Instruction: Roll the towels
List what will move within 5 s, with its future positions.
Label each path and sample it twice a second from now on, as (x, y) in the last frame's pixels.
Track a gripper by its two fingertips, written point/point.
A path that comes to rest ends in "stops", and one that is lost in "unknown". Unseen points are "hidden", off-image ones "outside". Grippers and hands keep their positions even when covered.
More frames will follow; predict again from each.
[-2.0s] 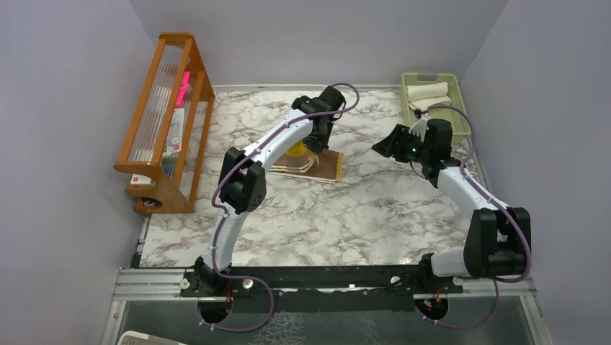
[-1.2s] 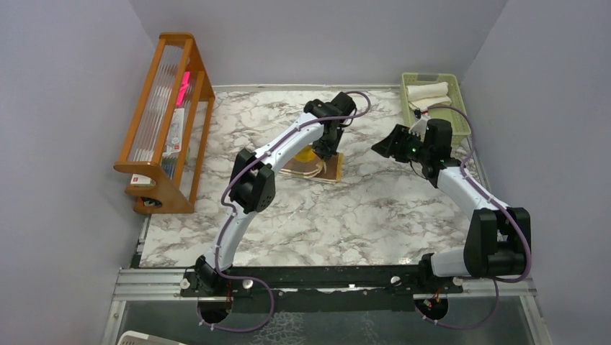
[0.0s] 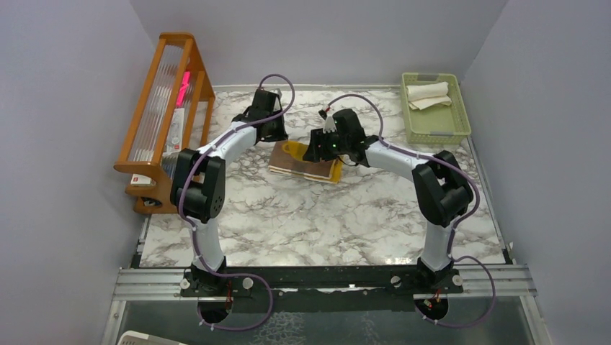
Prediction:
brown and yellow towel: (306, 160) (309, 162) (312, 165) (325, 169) (332, 172) (330, 171) stops
robot's left gripper: (286, 137)/(286, 137) (280, 149)/(280, 149) (280, 167)/(281, 167) (311, 186)/(311, 186) (326, 200)/(326, 200) (312, 169)/(321, 167) (281, 180)/(291, 178) (276, 185)/(287, 183) (276, 188)/(287, 186) stops
robot's right gripper: (304, 158)/(314, 155) (330, 161)/(340, 161) (331, 150)/(341, 149) (323, 141)/(333, 140) (309, 146)/(319, 144) (316, 133)/(329, 124) (327, 201)/(329, 178) (334, 202)/(333, 189) (330, 200)/(330, 191) (327, 205)/(326, 194) (325, 201)/(324, 192)

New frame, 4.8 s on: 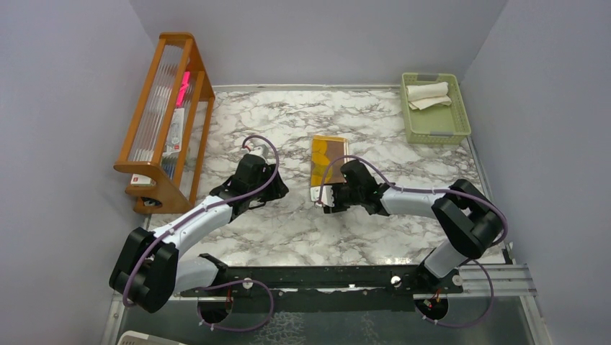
brown and yellow towel: (328, 168) (327, 173) (320, 187) (314, 197) stops
robot's left gripper: (277, 191)/(287, 189) (275, 186)/(285, 184) (278, 181)/(288, 181) (285, 179)/(294, 180) (293, 185)/(297, 186) (301, 213)/(302, 212) stops
robot's right gripper: (325, 205)/(324, 194) (328, 199)/(328, 197) (310, 215)/(310, 214) (304, 207)/(303, 206) (307, 222)/(307, 221) (306, 220)/(306, 220) (306, 220)/(307, 220) (311, 197)/(317, 192) (308, 199)/(309, 198) (317, 225)/(318, 225) (318, 221)/(324, 214)

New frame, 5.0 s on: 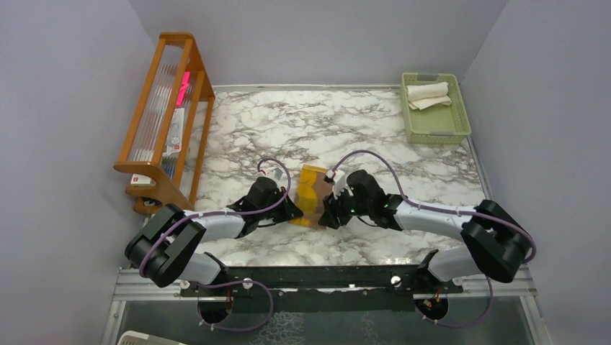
robot's left gripper: (301, 213)/(301, 213) (301, 213)/(301, 213) (301, 213)/(301, 213) (301, 212)/(301, 212) (301, 212)/(301, 212) (289, 206)/(290, 206) (276, 180)/(280, 179) (278, 192)/(282, 190) (286, 194)/(290, 193) (296, 202)/(300, 201) (297, 204)/(300, 203)
robot's right gripper: (319, 222)/(325, 215) (307, 239)/(310, 226) (307, 233)/(309, 217) (305, 228)/(307, 215) (303, 220)/(305, 210) (308, 224)/(309, 221) (302, 218)/(303, 215) (301, 207)/(302, 206) stops

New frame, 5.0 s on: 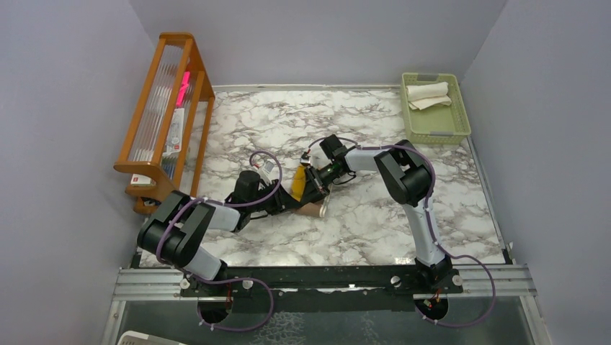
brown and yellow towel: (309, 193) (314, 190) (316, 187) (316, 184) (316, 183) (316, 182) (314, 187) (311, 198) (317, 202) (322, 203) (323, 203)
robot's left gripper: (298, 204)/(300, 203) (298, 202)/(298, 202) (299, 200)/(299, 200) (299, 199)/(299, 199) (300, 199)/(300, 199) (300, 198)/(300, 198) (290, 202)/(290, 202) (282, 180)/(284, 180) (297, 195)/(298, 195) (314, 201)/(315, 201) (314, 202)/(315, 202)
robot's right gripper: (301, 205)/(302, 206) (304, 201)/(308, 202) (303, 203)/(305, 190) (312, 222)/(312, 202) (311, 219)/(309, 202) (310, 206)/(310, 196) (310, 203)/(310, 199) (312, 205)/(312, 203) (317, 211)/(318, 211) (321, 207)/(322, 209) (324, 181)/(330, 178)

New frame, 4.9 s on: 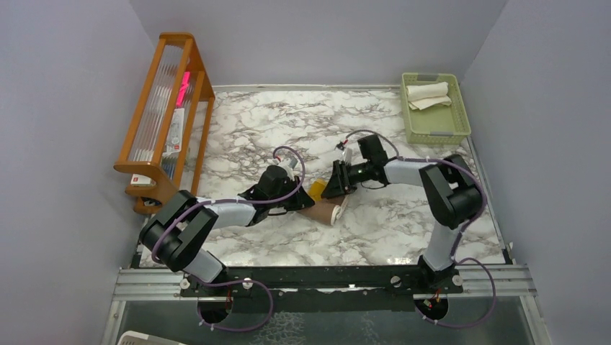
brown and yellow towel: (323, 203) (323, 203) (322, 201) (320, 199) (321, 198) (317, 199) (310, 197) (302, 197) (300, 196) (303, 195) (304, 192)
robot's left gripper: (313, 202)/(314, 202) (314, 202)/(315, 202) (314, 202)/(314, 202) (310, 195)/(311, 195) (325, 195)/(325, 195) (311, 193)/(312, 193) (308, 189)/(309, 189) (290, 157)/(293, 156) (280, 171)/(284, 170) (293, 187)/(296, 186) (296, 191)/(300, 189)
robot's right gripper: (322, 195)/(327, 196) (318, 204)/(326, 188) (320, 222)/(323, 204) (325, 212)/(328, 203) (327, 213)/(330, 205) (326, 217)/(328, 210) (313, 217)/(314, 209) (310, 218)/(310, 212) (306, 204)/(307, 203) (309, 202)/(309, 203) (307, 196)/(312, 198)

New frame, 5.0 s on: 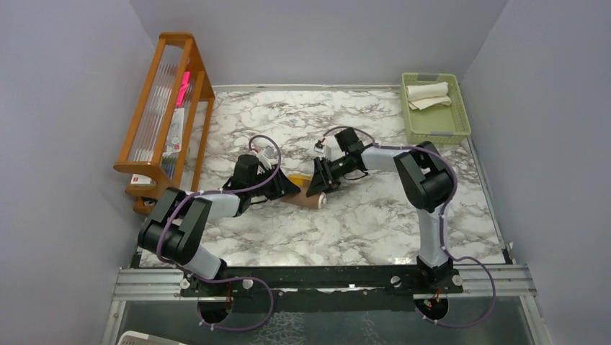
brown and yellow towel: (305, 192) (304, 188) (304, 187) (305, 184) (295, 186) (294, 200) (286, 204) stops
robot's left gripper: (297, 190)/(300, 189) (298, 188)/(301, 187) (298, 186)/(301, 185) (298, 184)/(301, 183) (292, 175)/(296, 174) (270, 164)/(275, 162) (267, 203)/(276, 196) (272, 212)/(280, 203) (276, 202)/(282, 193) (272, 202)/(279, 193) (271, 193)/(278, 184)
robot's right gripper: (308, 194)/(313, 195) (320, 183)/(326, 170) (312, 205)/(312, 190) (310, 194)/(311, 184) (304, 189)/(305, 186) (301, 204)/(302, 201) (289, 204)/(290, 204) stops

